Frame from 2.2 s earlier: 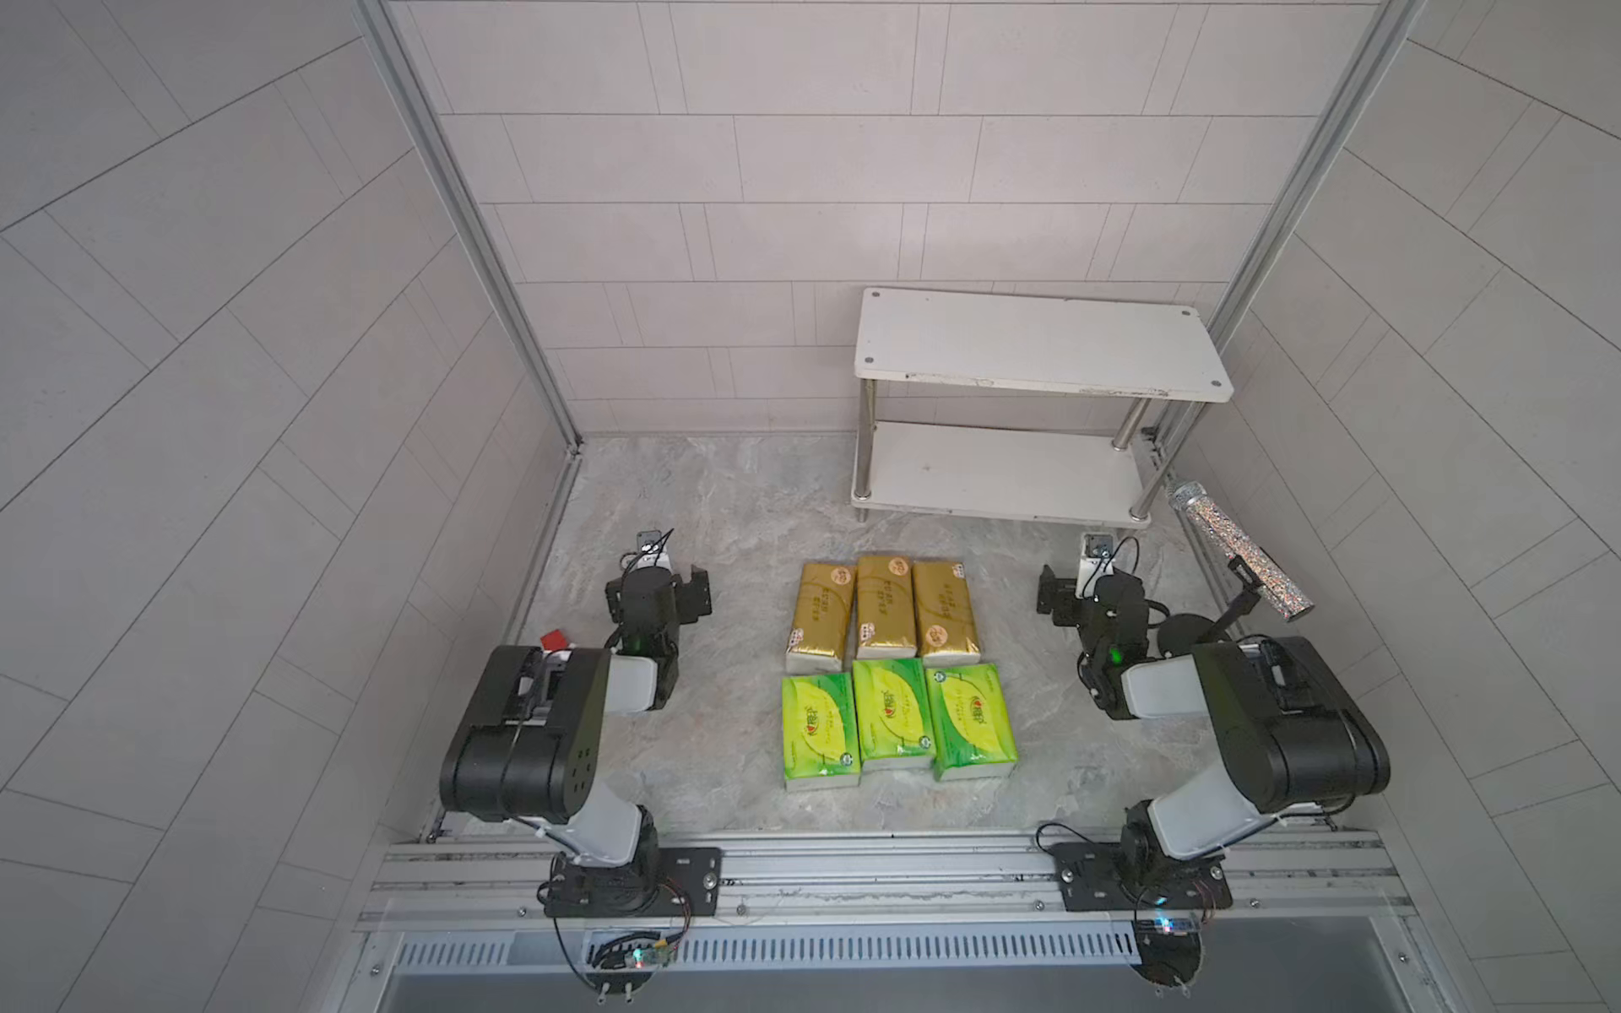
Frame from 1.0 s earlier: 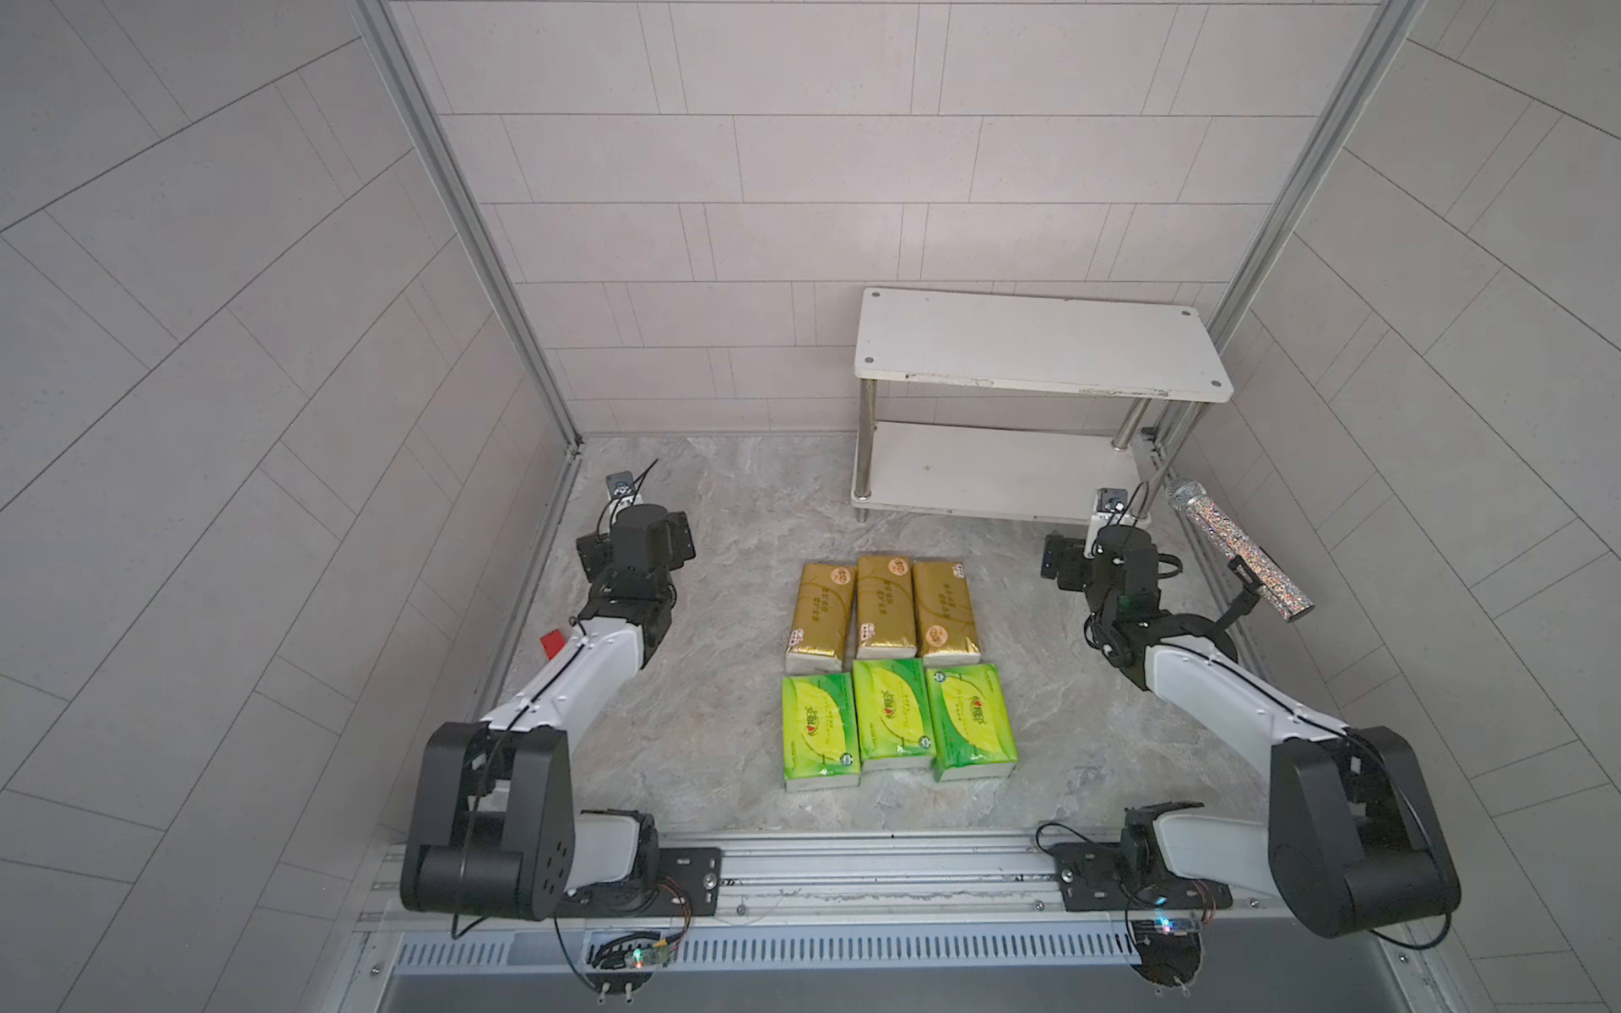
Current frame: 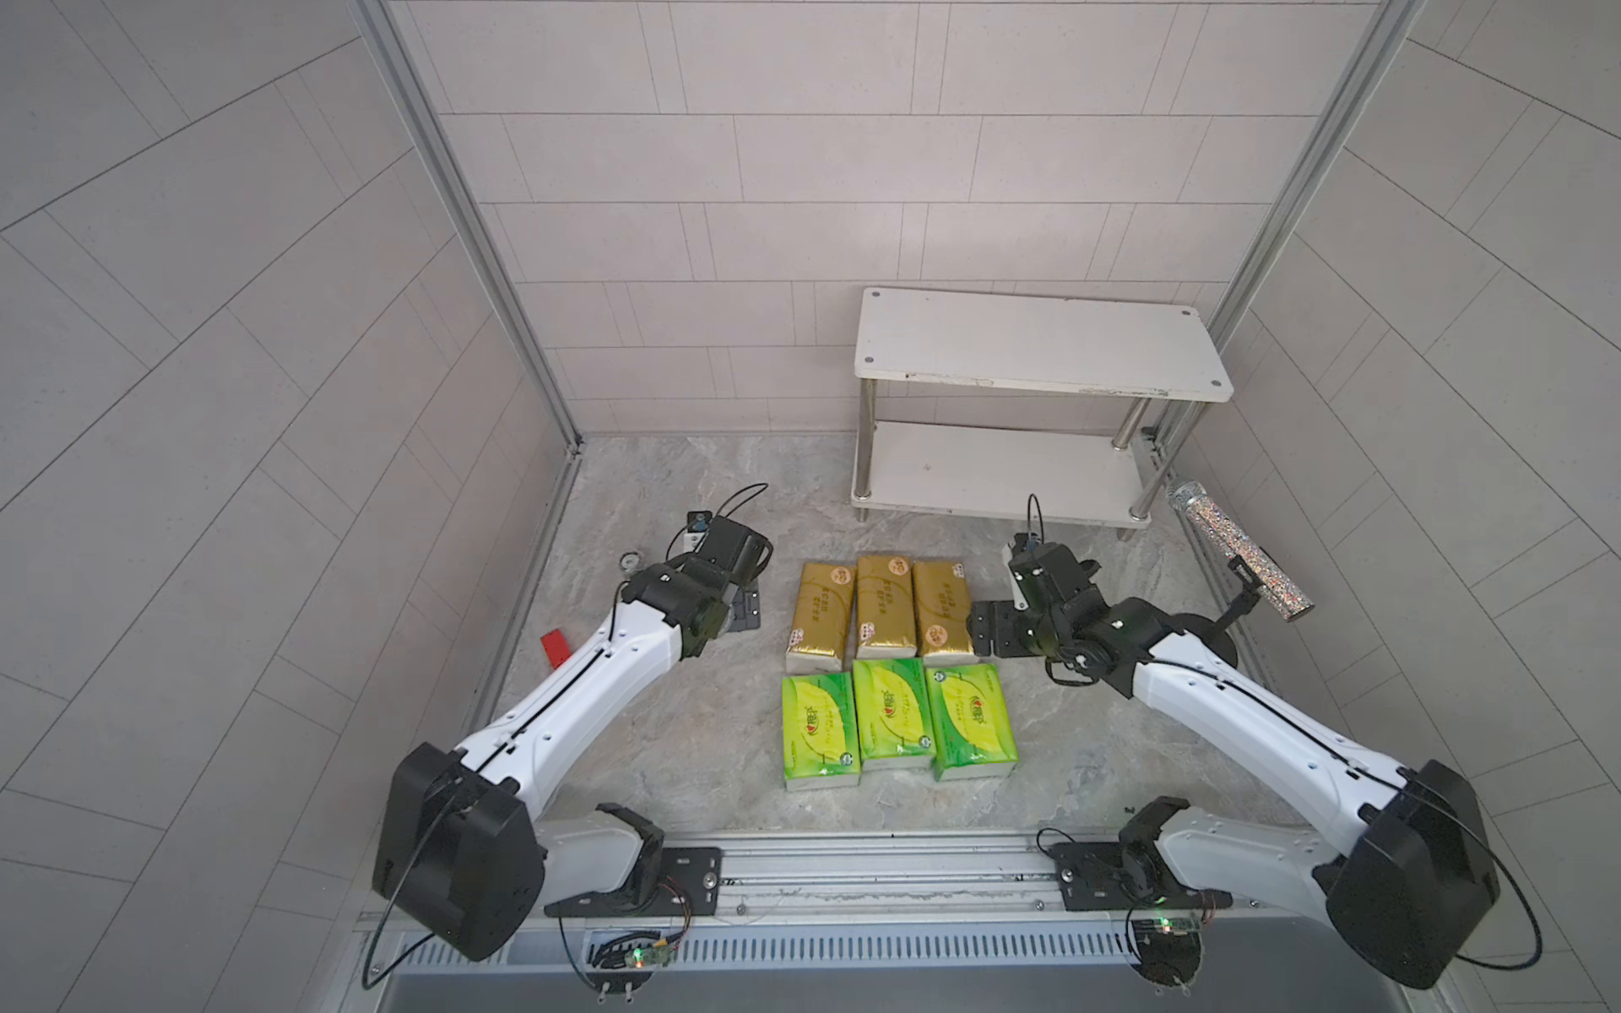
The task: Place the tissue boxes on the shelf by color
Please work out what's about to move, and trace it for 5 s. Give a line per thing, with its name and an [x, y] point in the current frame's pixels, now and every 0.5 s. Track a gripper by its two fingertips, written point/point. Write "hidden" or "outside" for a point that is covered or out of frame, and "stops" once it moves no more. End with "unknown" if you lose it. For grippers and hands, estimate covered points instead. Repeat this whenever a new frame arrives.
gold tissue pack: [945, 610] [945, 610] [945, 610] [946, 609] [947, 608] [995, 580] [1048, 516] [1062, 486] [1065, 475] stops
right gripper: [975, 628]/[1064, 631] [936, 631]/[1009, 629] [921, 635]/[986, 631] [922, 631]/[982, 627] [927, 623]/[980, 620] [978, 594]/[1032, 593] [1030, 523]/[1083, 527] [1043, 491]/[1096, 496] [1044, 478]/[1098, 483] stops

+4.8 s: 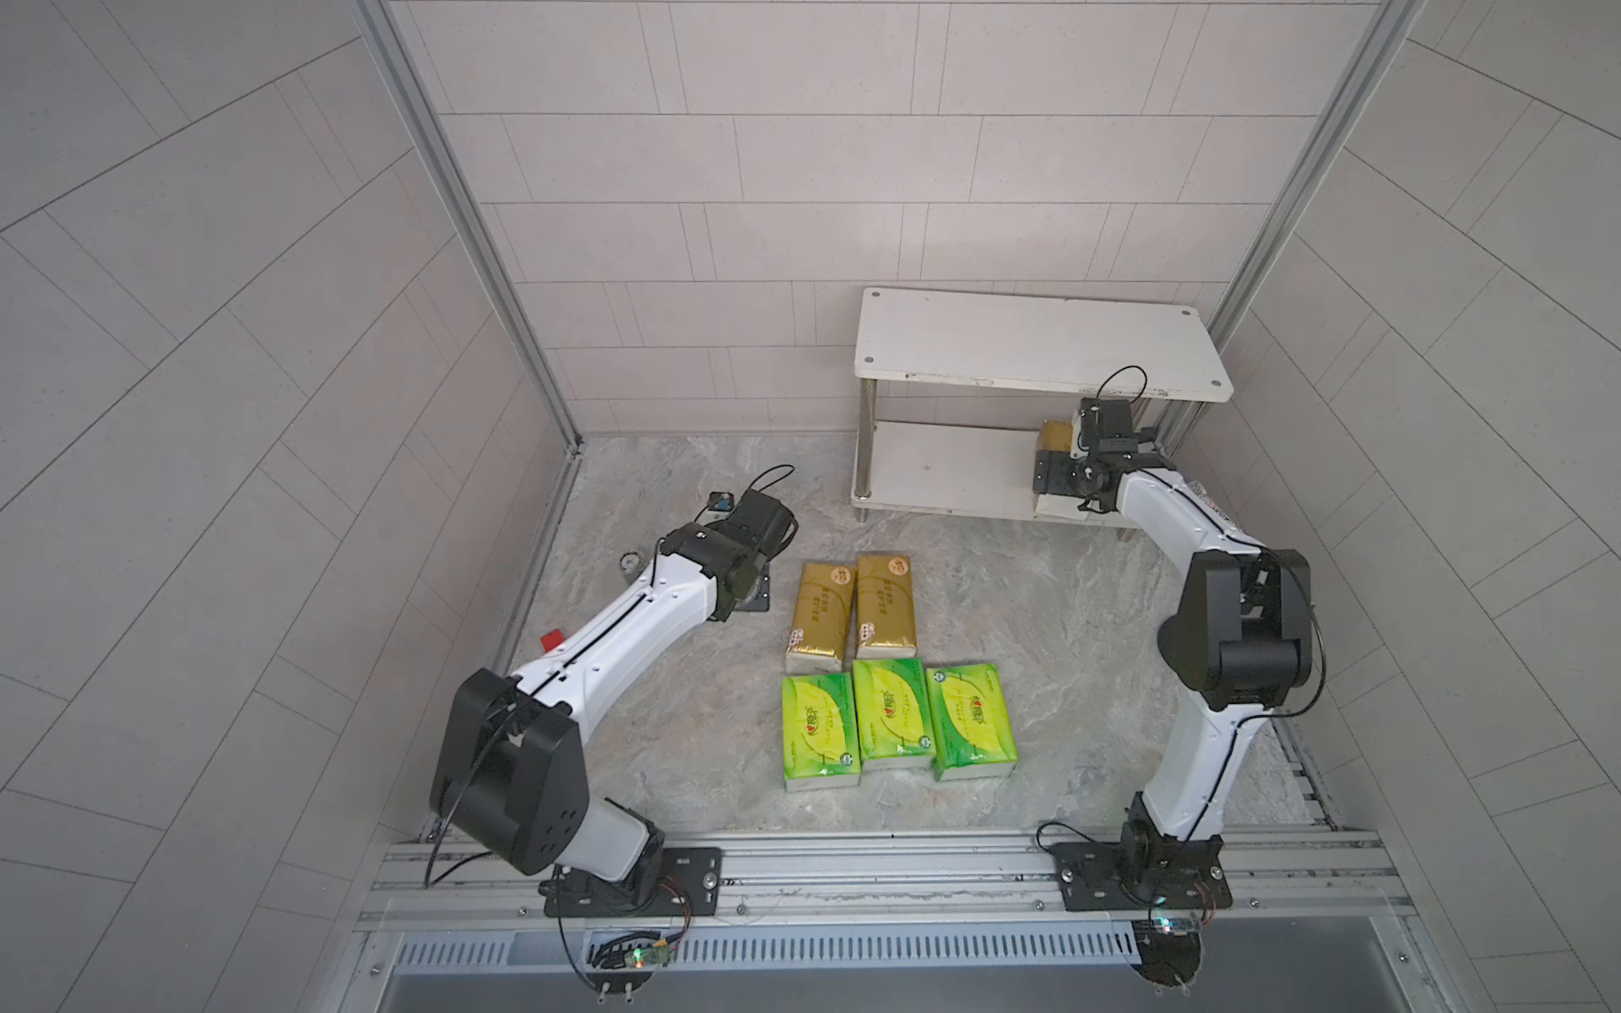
right gripper: [1038, 474]/[1102, 479] [1046, 480]/[1106, 485] [1053, 487]/[1109, 493] [1071, 481]/[1121, 488] [1079, 477]/[1128, 484] [1078, 479]/[1131, 485] [1076, 482]/[1133, 489] [1068, 488]/[1131, 496] [1051, 503]/[1121, 510] [1034, 517]/[1111, 525] [990, 557]/[1073, 563]

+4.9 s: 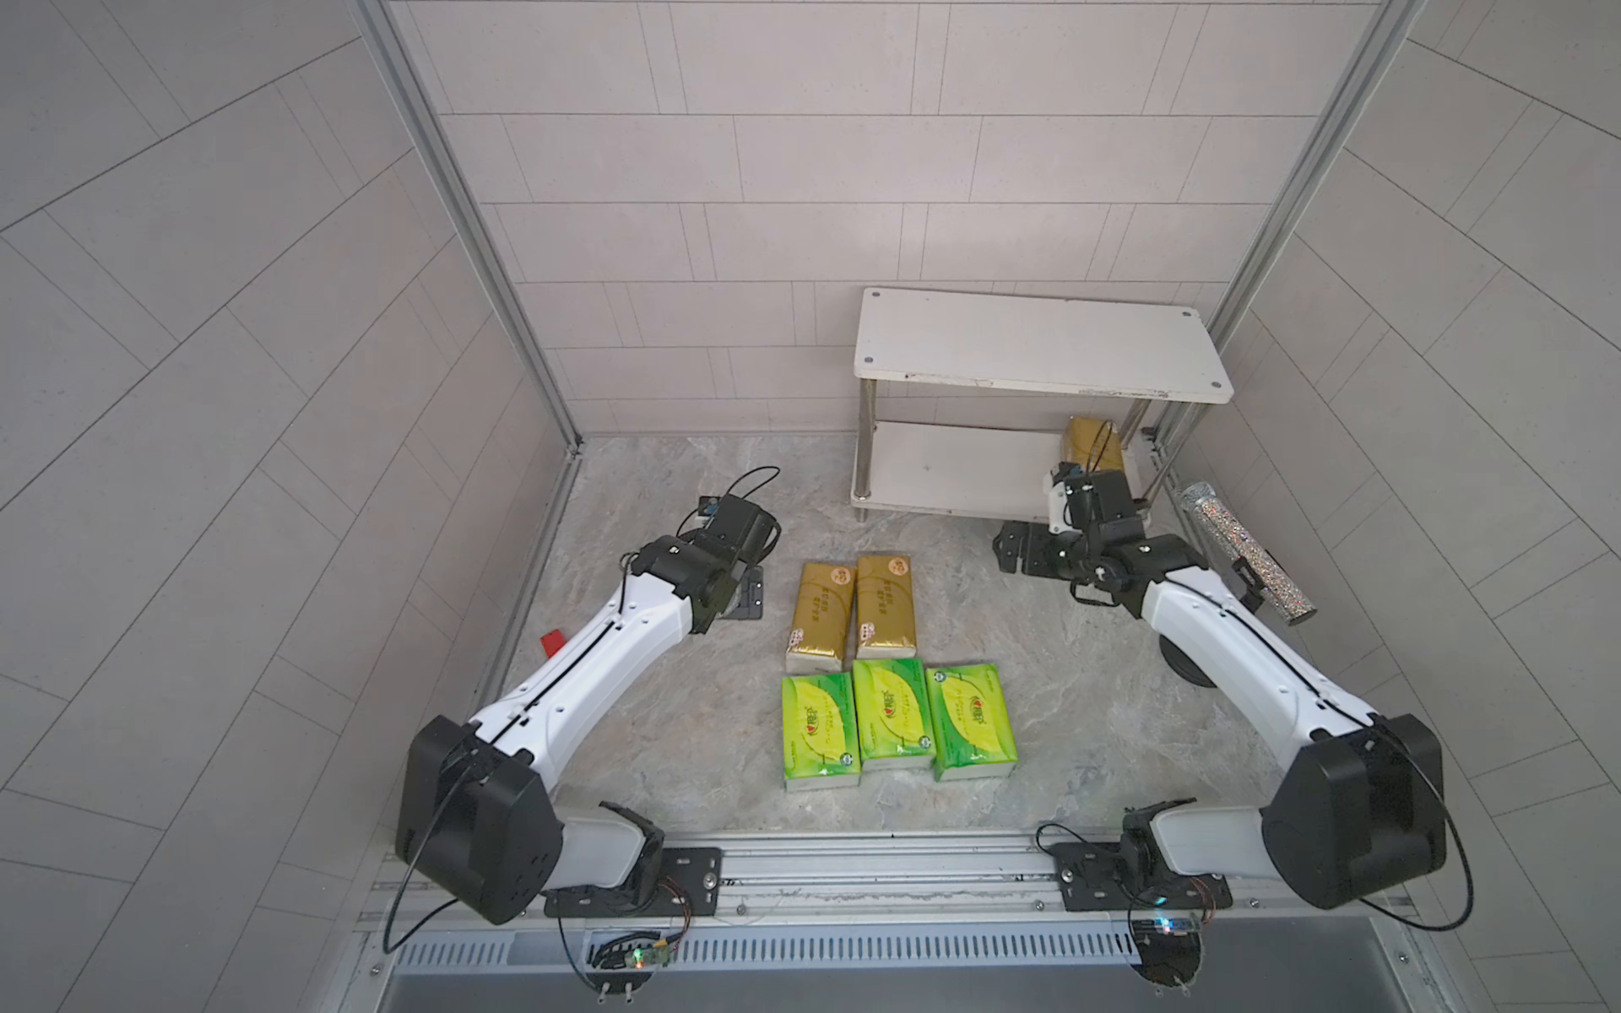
gold tissue pack: [884, 608] [884, 608] [884, 608] [884, 608] [906, 604] [943, 599] [952, 598] [947, 598] [951, 596] [967, 569] [998, 524]
right gripper: [1000, 547]/[1084, 555] [924, 618]/[1003, 618] [869, 633]/[932, 631] [860, 635]/[921, 632] [881, 631]/[937, 628] [920, 626]/[974, 622] [932, 629]/[989, 623] [932, 633]/[990, 625] [938, 629]/[986, 622] [959, 607]/[1005, 600] [985, 552]/[1033, 552]

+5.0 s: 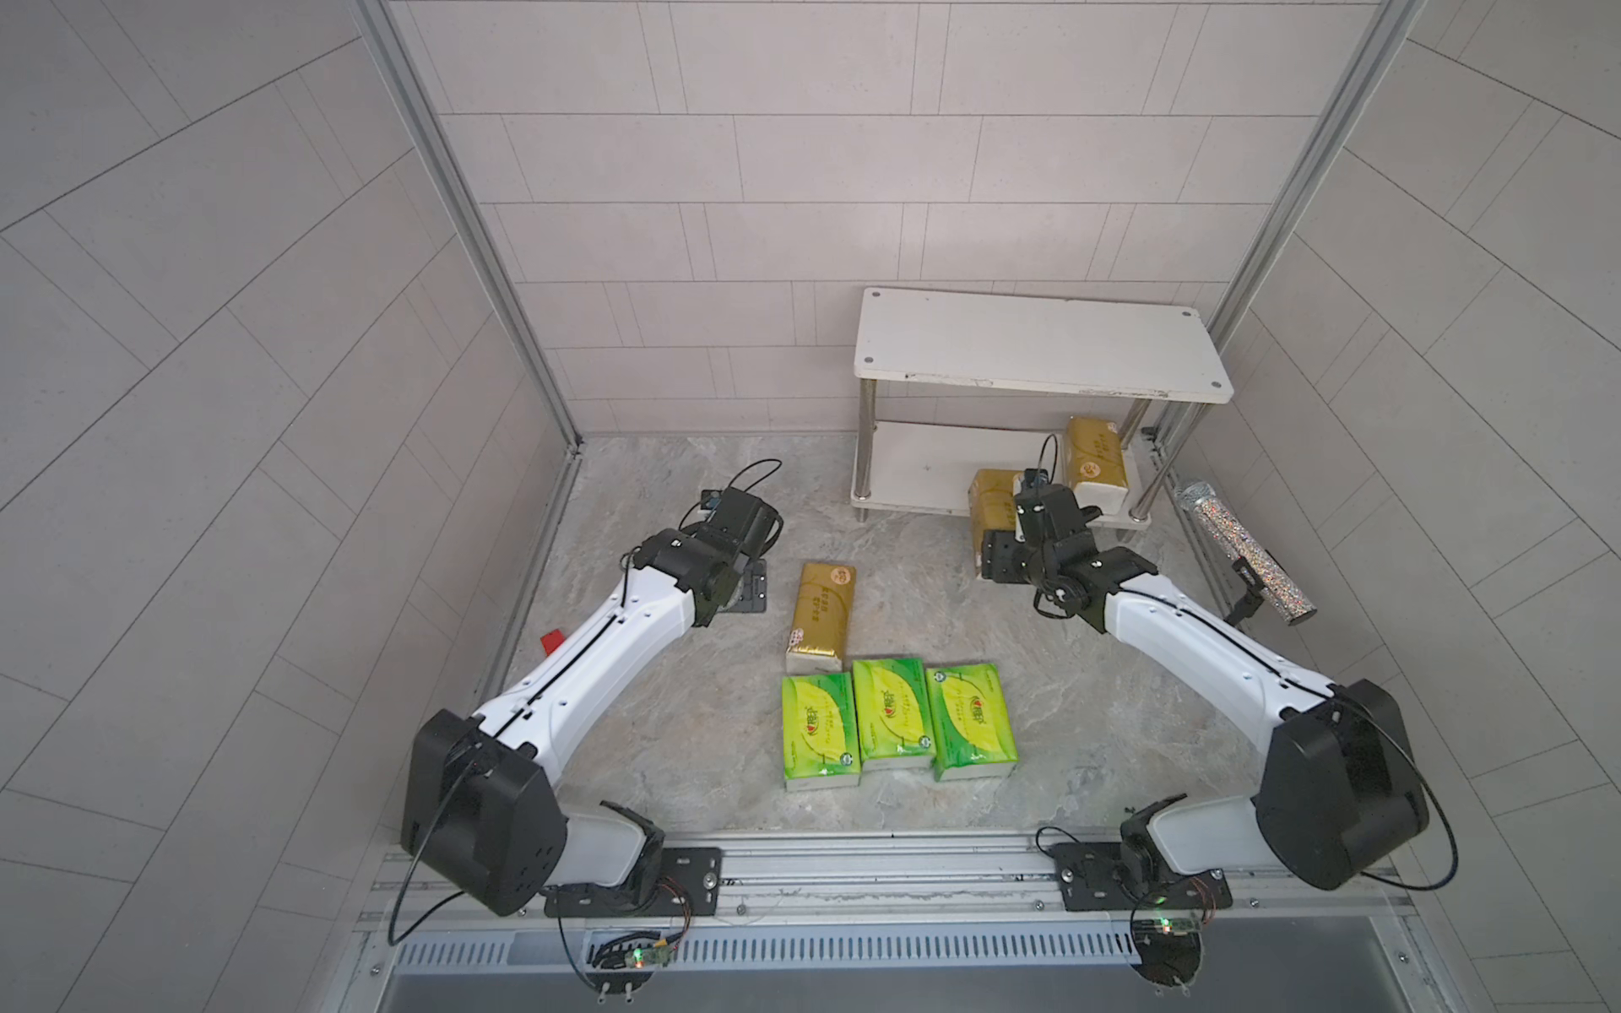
gold tissue pack: [998, 524] [1006, 499] [1008, 476] [1010, 466] stops
right gripper: [985, 552]/[1033, 552] [988, 517]/[1036, 517] [988, 491]/[1038, 491] [990, 479]/[1041, 479] [990, 474]/[1041, 474] [989, 471]/[1042, 471] [985, 469]/[1046, 471] [985, 469]/[1046, 471] [987, 471]/[1046, 473] [988, 465]/[1050, 470] [995, 462]/[1061, 469]

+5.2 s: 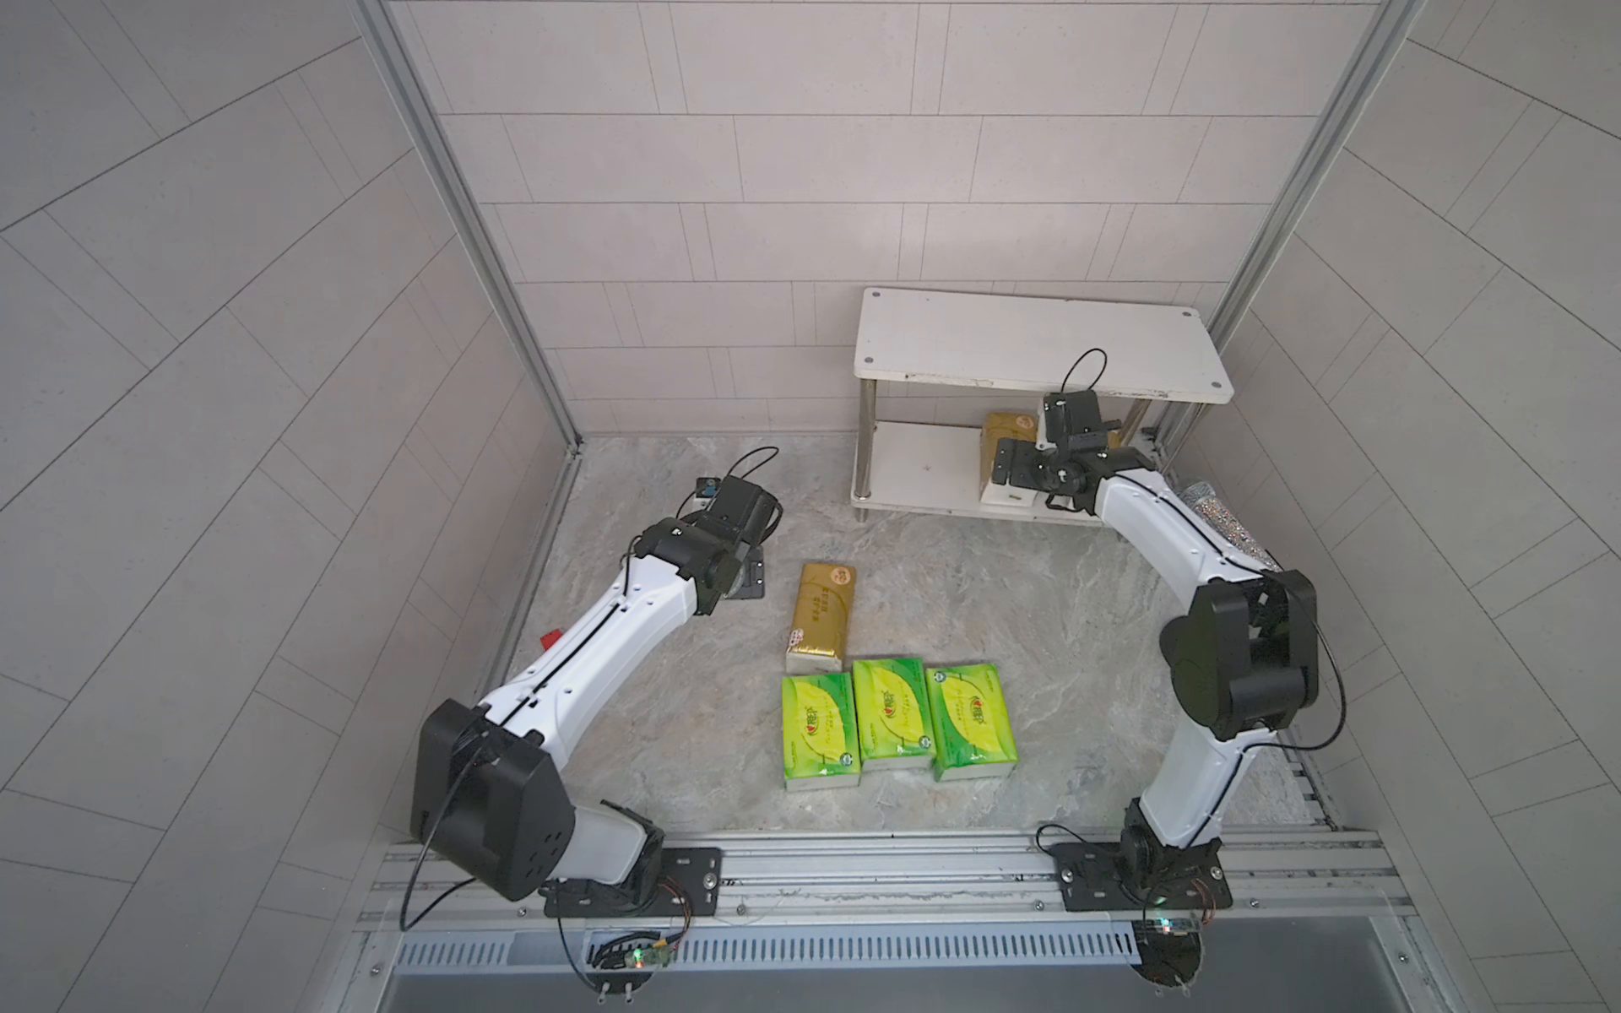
gold tissue pack: [821, 615] [821, 615] [821, 615] [828, 610] [851, 572] [847, 572] [846, 572] [845, 572] [843, 572] [843, 567] [889, 544]
left gripper: [699, 598]/[757, 598] [762, 620]/[816, 628] [788, 643]/[848, 656] [798, 633]/[859, 643] [808, 598]/[879, 582] [745, 581]/[794, 568] [714, 588]/[755, 579] [707, 592]/[749, 584] stops
right gripper: [998, 461]/[1066, 469] [985, 512]/[1064, 514] [970, 560]/[1049, 560] [932, 572]/[1011, 562] [927, 585]/[1003, 570] [866, 596]/[933, 574] [839, 600]/[901, 579] [832, 606]/[891, 588] [828, 613]/[884, 598] [838, 605]/[881, 590] [884, 582]/[929, 567]

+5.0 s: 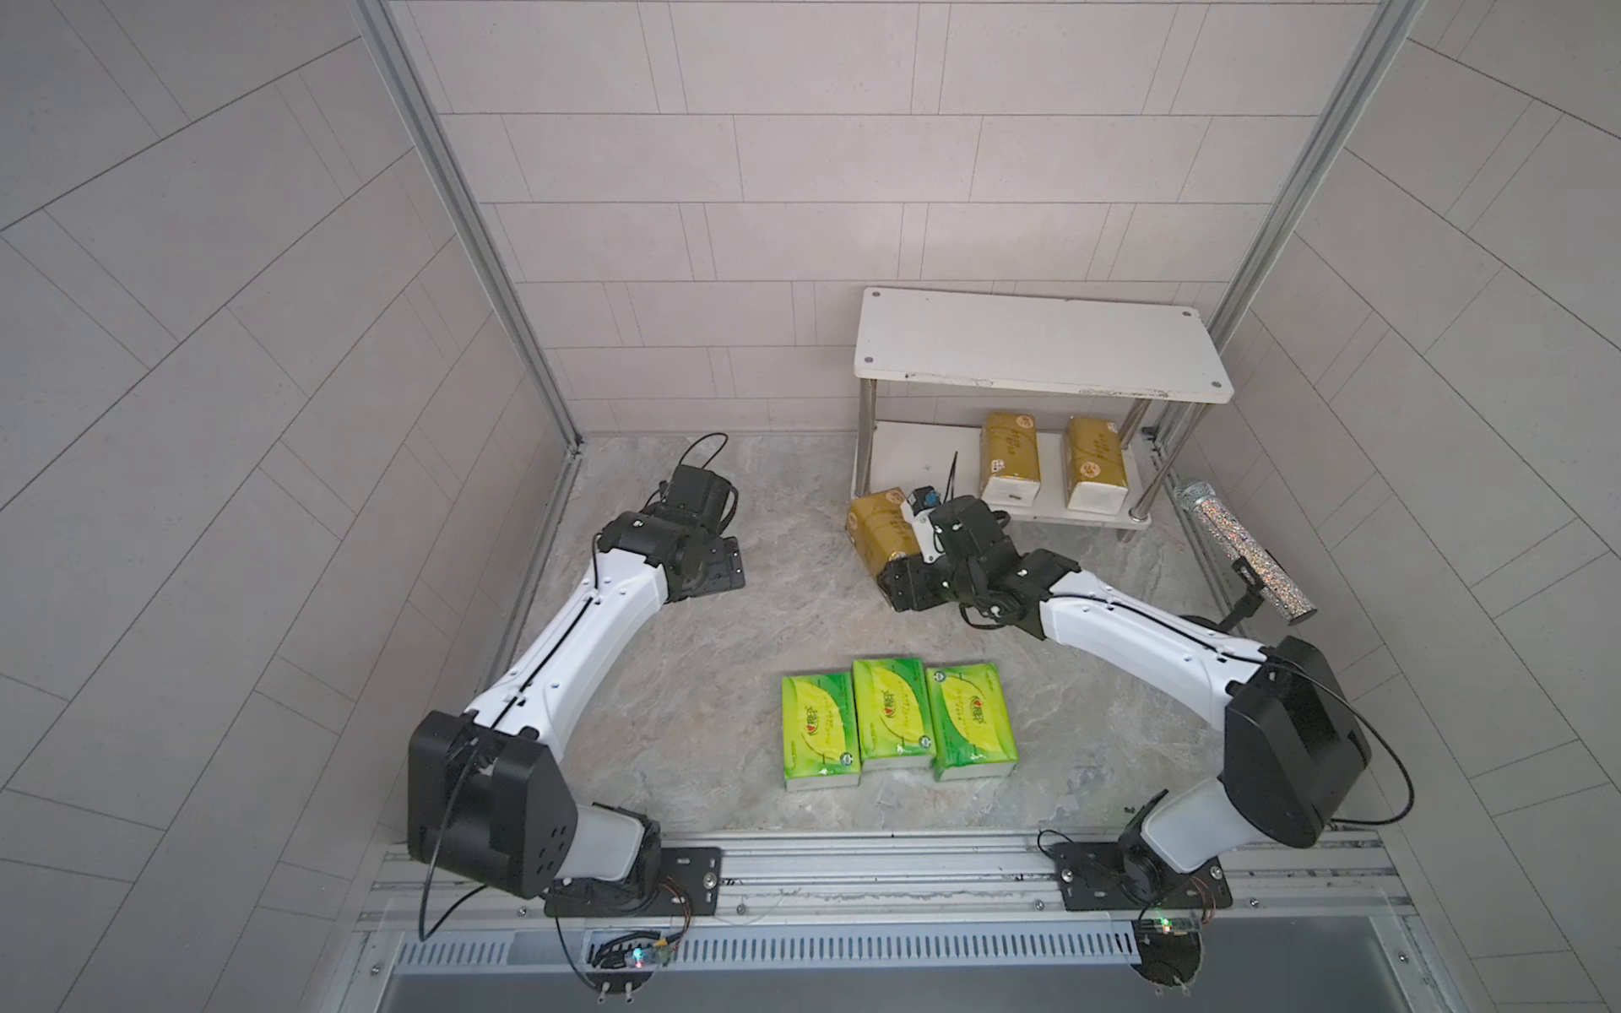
gold tissue pack: [889, 544] [932, 529] [918, 496] [918, 473] [914, 466] [914, 458] stops
right gripper: [884, 582]/[929, 567] [922, 562]/[968, 555] [902, 524]/[949, 521] [896, 497]/[946, 497] [889, 486]/[942, 486] [889, 476]/[942, 476] stops

